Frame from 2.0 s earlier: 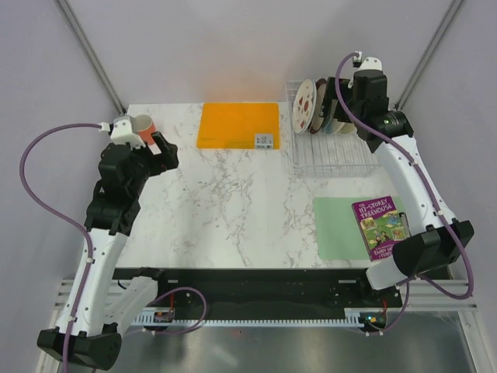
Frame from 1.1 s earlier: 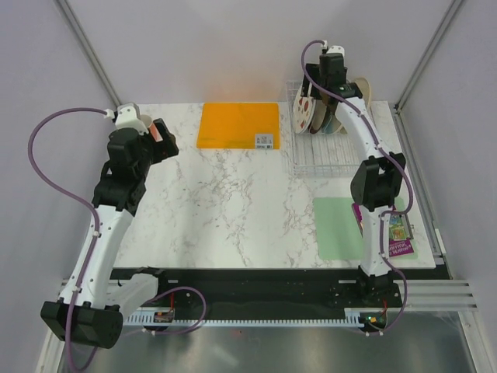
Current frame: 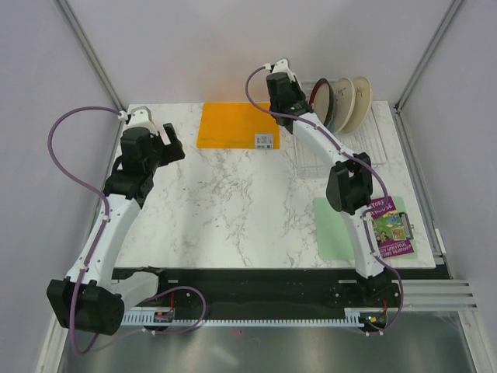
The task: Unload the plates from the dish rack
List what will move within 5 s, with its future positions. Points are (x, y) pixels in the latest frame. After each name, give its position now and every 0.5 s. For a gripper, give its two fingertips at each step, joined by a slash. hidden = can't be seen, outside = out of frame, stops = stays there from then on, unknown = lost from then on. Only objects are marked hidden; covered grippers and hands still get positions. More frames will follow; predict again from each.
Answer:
white watermelon-pattern plate: hidden (297, 80) (257, 153) (241, 149) (234, 148) (219, 169) (215, 193) (210, 190) (207, 192) stops
robot's left gripper: (153, 151)/(180, 143) (166, 148)/(192, 143) (184, 147)/(204, 141) (198, 157)/(213, 150) (213, 151)/(214, 151) (201, 169)/(202, 169) (196, 193)/(198, 192) (189, 189)/(192, 187) (173, 205)/(185, 197) (157, 191)/(176, 178) (149, 172)/(170, 158)
robot's right gripper: (303, 95)/(305, 94) (314, 77)/(316, 77) (272, 147)/(273, 147) (257, 142)/(259, 142) (252, 148)/(253, 148) (267, 137)/(282, 141) (307, 117)/(326, 122) (319, 124)/(340, 127) (322, 125)/(344, 128) (327, 103)/(348, 105) (328, 107)/(341, 106)

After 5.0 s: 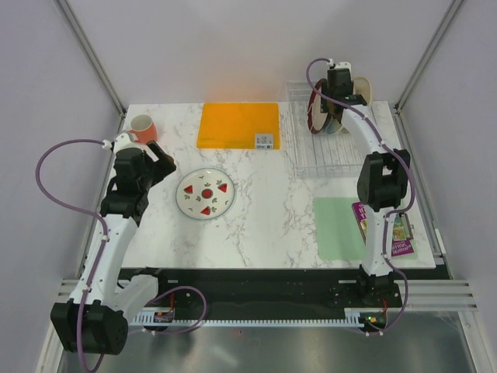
dark red-rimmed plate: (319, 106) hidden hidden (309, 82) (267, 134) (248, 149) (237, 156) (226, 162) (214, 176) (204, 190) (205, 193)
robot's left gripper: (149, 172)/(170, 158) (150, 172)/(171, 159) (149, 173)/(172, 159) (164, 167)/(186, 156) (187, 162)/(204, 156) (201, 166)/(213, 159) (207, 157)/(210, 156) (201, 159)/(202, 159) (186, 175)/(188, 174) (183, 187)/(185, 186) (182, 196)/(190, 189)
robot's right gripper: (328, 107)/(343, 106) (324, 103)/(325, 103) (327, 91)/(329, 91) (325, 83)/(328, 83) (281, 142)/(284, 142) (264, 147)/(266, 147) (252, 157)/(253, 158) (249, 157)/(257, 161) (266, 135)/(277, 139) (271, 136)/(282, 140) (272, 140)/(284, 144)

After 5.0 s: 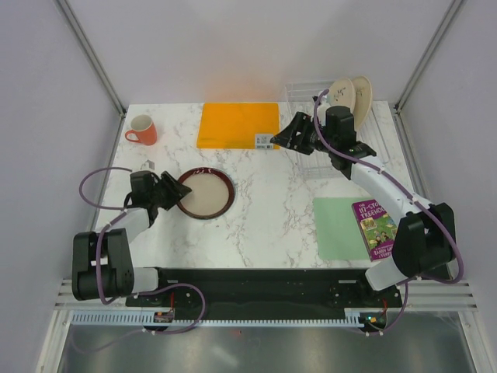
dark red-rimmed plate: (205, 193) (203, 194) (197, 195) stops
cream and blue plate: (339, 106) (339, 106) (339, 106) (339, 106) (339, 106) (339, 106) (339, 106) (339, 105) (338, 103) (324, 98) (270, 144)
robot's left gripper: (182, 196)/(190, 189) (177, 196)/(194, 183) (169, 199)/(188, 185) (159, 201)/(180, 187) (162, 174)/(184, 162) (162, 155)/(186, 149) (166, 152)/(190, 148) (164, 153)/(188, 148) (165, 160)/(188, 154) (177, 165)/(198, 159) (191, 165)/(208, 159)
robot's right gripper: (272, 140)/(284, 144) (278, 138)/(292, 141) (304, 112)/(325, 113) (324, 114)/(346, 113) (337, 99)/(358, 99) (341, 98)/(358, 97) (350, 98)/(353, 98) (349, 99)/(352, 99) (348, 92)/(351, 91) (337, 90)/(340, 90) (287, 134)/(290, 134)

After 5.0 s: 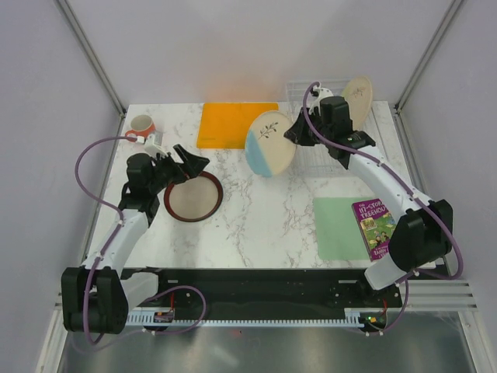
cream and blue plate: (270, 144) (249, 148) (229, 156) (225, 161) (217, 168) (197, 180) (191, 188) stops
robot's left gripper: (191, 165)/(208, 159) (198, 167)/(212, 162) (201, 167)/(213, 161) (205, 157)/(206, 156) (191, 163)/(193, 161) (170, 180)/(172, 178) (172, 184)/(174, 180) (166, 205)/(177, 192) (163, 188)/(179, 171) (165, 180)/(182, 165) (165, 163)/(183, 151)
robot's right gripper: (287, 134)/(290, 134) (267, 140)/(269, 141) (248, 147)/(250, 148) (246, 153)/(247, 154) (242, 161)/(249, 164) (267, 139)/(274, 143) (272, 143)/(280, 146) (274, 144)/(282, 147) (279, 144)/(289, 147) (310, 115)/(327, 118) (351, 101)/(371, 103)

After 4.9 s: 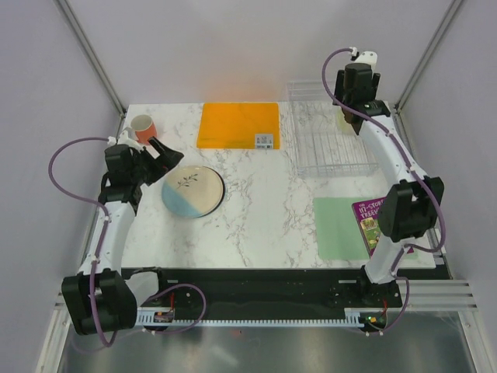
cream and green plate: (355, 104) (355, 104) (356, 103) (355, 104) (361, 101) (332, 110) (297, 123) (276, 133) (261, 141) (235, 152) (221, 160)
robot's left gripper: (164, 168)/(181, 154) (169, 159)/(187, 150) (171, 160)/(188, 151) (171, 160)/(188, 151) (168, 162)/(186, 154) (171, 165)/(188, 157) (174, 169)/(190, 161) (174, 167)/(190, 159) (178, 167)/(191, 159) (181, 165)/(194, 157) (193, 161)/(200, 157)
robot's right gripper: (345, 95)/(365, 97) (371, 94)/(390, 96) (367, 100)/(376, 101) (367, 98)/(369, 98) (367, 89)/(370, 89) (360, 91)/(362, 91) (313, 118)/(315, 118) (292, 127)/(294, 127) (283, 135)/(285, 135) (255, 143)/(256, 144) (236, 157)/(237, 158)

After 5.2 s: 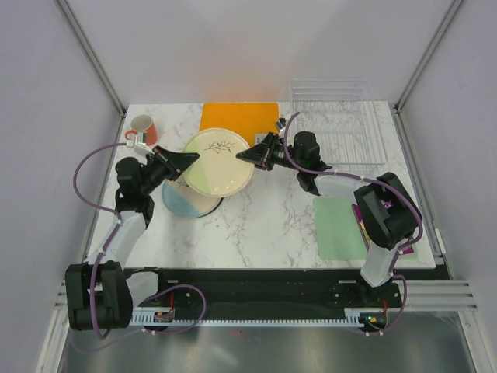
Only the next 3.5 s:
cream and green plate: (218, 162) (211, 171) (192, 183) (192, 187) stops
robot's left gripper: (196, 156)/(197, 155) (186, 161)/(188, 160) (172, 173)/(175, 172) (166, 183)/(175, 175) (162, 192)/(176, 178) (155, 193)/(171, 178) (145, 175)/(166, 161) (148, 149)/(176, 147)
robot's right gripper: (237, 158)/(238, 159) (244, 155)/(251, 160) (268, 131)/(278, 134) (269, 135)/(278, 138) (269, 136)/(279, 139) (270, 140)/(280, 142) (278, 146)/(295, 146) (318, 141)/(345, 140)

